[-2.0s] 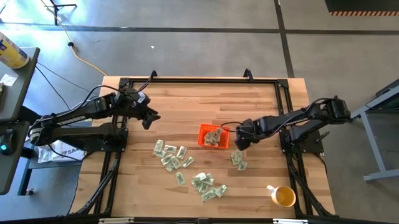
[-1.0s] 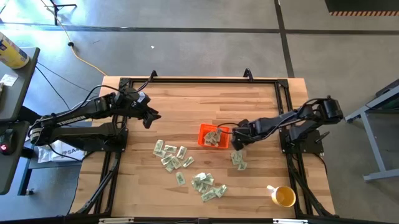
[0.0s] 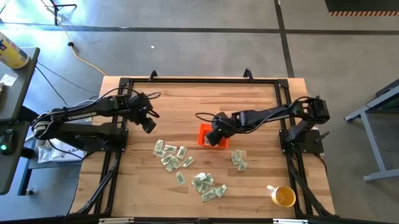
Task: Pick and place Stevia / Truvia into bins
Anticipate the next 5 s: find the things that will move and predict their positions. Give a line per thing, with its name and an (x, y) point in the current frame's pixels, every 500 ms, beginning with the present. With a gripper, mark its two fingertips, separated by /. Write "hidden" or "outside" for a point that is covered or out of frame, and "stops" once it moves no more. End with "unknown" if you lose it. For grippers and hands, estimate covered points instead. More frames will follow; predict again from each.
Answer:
green sweetener packet: (160, 153) (160, 153) (160, 153) hidden hidden hidden hidden (210, 136) stops
robot's left gripper: (149, 122)/(154, 126) (156, 135)/(162, 138) (154, 144)/(160, 146) (155, 145)/(161, 146) (163, 134)/(163, 134) (196, 125)/(196, 125) (207, 133)/(209, 135) (193, 131)/(197, 137) (179, 140)/(184, 145) stops
robot's right gripper: (212, 137)/(220, 133) (225, 138)/(232, 130) (240, 134)/(247, 127) (240, 130)/(247, 123) (240, 125)/(248, 120) (242, 122)/(249, 117) (244, 135)/(250, 128) (243, 156)/(244, 146) (240, 160)/(237, 151) (239, 158)/(236, 149) (244, 152)/(244, 149)

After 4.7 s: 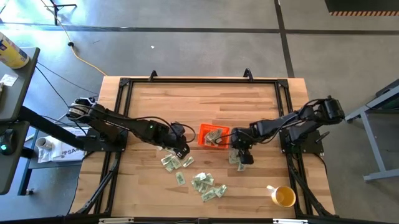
green sweetener packet: (235, 153) (240, 148) (238, 138) (228, 135) (218, 134) (218, 135) (218, 135) (218, 135) (218, 135) (218, 135) hidden
green sweetener packet: (242, 166) (242, 166) (242, 166) (242, 166) (242, 166) (242, 166) hidden hidden (231, 154) (216, 137) (212, 137)
robot's left gripper: (179, 140)/(184, 145) (179, 138)/(184, 143) (180, 138)/(184, 143) (179, 138)/(184, 143) (177, 138)/(182, 143) (178, 134)/(182, 139) (178, 134)/(183, 139) (178, 135)/(182, 140) (178, 135)/(182, 140) (168, 129)/(173, 134) (163, 133)/(166, 138)
robot's right gripper: (239, 156)/(238, 148) (247, 149)/(247, 149) (243, 139)/(243, 139) (224, 132)/(224, 131) (230, 141)/(232, 136) (247, 163)/(245, 155) (243, 172)/(240, 165) (245, 170)/(245, 169) (237, 153)/(237, 153) (218, 134)/(219, 132) (214, 136)/(217, 128)

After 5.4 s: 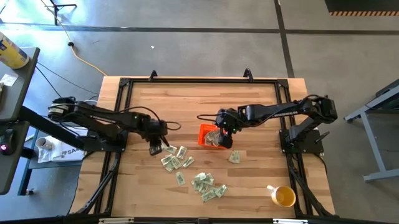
green sweetener packet: (159, 144) hidden hidden hidden hidden (212, 136) (209, 137) stops
robot's left gripper: (160, 139)/(161, 145) (159, 139)/(158, 146) (161, 142)/(161, 145) (166, 132)/(166, 132) (199, 124)/(199, 124) (208, 131)/(208, 133) (203, 129)/(206, 137) (188, 127)/(190, 134) (172, 134)/(175, 140) (173, 134)/(177, 140) (175, 134)/(179, 139)
robot's right gripper: (219, 138)/(222, 129) (219, 138)/(222, 129) (221, 134)/(223, 125) (232, 120)/(238, 111) (240, 124)/(245, 115) (244, 129)/(250, 119) (242, 135)/(247, 126) (245, 140)/(248, 130) (240, 153)/(239, 143) (239, 160)/(237, 150) (235, 162)/(235, 152)

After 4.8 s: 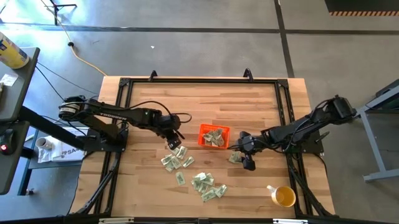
green sweetener packet: (234, 159) (234, 159) (234, 159) (234, 159) (234, 159) (233, 156) (232, 153) (233, 142) (223, 138) (218, 139) (219, 139)
robot's right gripper: (235, 162)/(235, 152) (235, 160)/(234, 150) (236, 157)/(236, 148) (233, 158)/(233, 149) (235, 159)/(235, 149) (232, 160)/(233, 151) (234, 151)/(235, 148) (237, 140)/(237, 140) (226, 133)/(227, 132) (229, 141)/(232, 134) (236, 156)/(235, 147)

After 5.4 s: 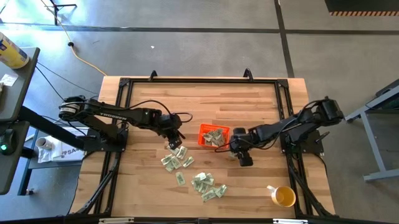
green sweetener packet: (234, 152) (233, 149) (238, 136) (229, 137) (221, 139) stops
green sweetener packet: (173, 149) (173, 149) (173, 149) (173, 150) (173, 150) (178, 148) (184, 145) (202, 138) (212, 134) stops
robot's left gripper: (177, 133)/(180, 139) (177, 133)/(180, 139) (177, 133)/(181, 139) (174, 136)/(178, 142) (171, 141)/(173, 148) (175, 144)/(174, 151) (174, 147)/(174, 147) (205, 127)/(205, 127) (210, 128)/(211, 132) (189, 133)/(191, 141) (179, 155)/(182, 162)
robot's right gripper: (235, 156)/(234, 148) (237, 150)/(237, 148) (238, 139)/(238, 139) (218, 137)/(219, 136) (222, 137)/(224, 129) (225, 139)/(226, 129) (227, 125)/(231, 119) (239, 122)/(244, 116) (239, 124)/(244, 118) (237, 144)/(238, 136) (241, 169)/(238, 161)

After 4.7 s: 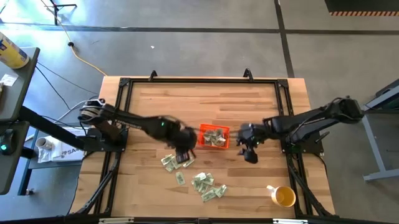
green sweetener packet: (221, 190) (221, 190) (221, 190) (221, 190) (220, 187) (218, 179) (220, 143) (213, 139) stops
robot's left gripper: (185, 141)/(187, 148) (175, 162)/(178, 168) (168, 166)/(172, 173) (161, 159)/(164, 165) (160, 158)/(162, 163) (159, 156)/(162, 161) (162, 154)/(165, 160) (170, 141)/(172, 146) (176, 140)/(183, 147) (178, 147)/(183, 152) (179, 141)/(181, 144)
robot's right gripper: (237, 155)/(236, 147) (238, 177)/(234, 169) (227, 193)/(223, 185) (224, 191)/(222, 183) (224, 188)/(222, 180) (221, 170)/(221, 169) (220, 136)/(220, 136) (217, 136)/(220, 130) (229, 139)/(236, 131) stops

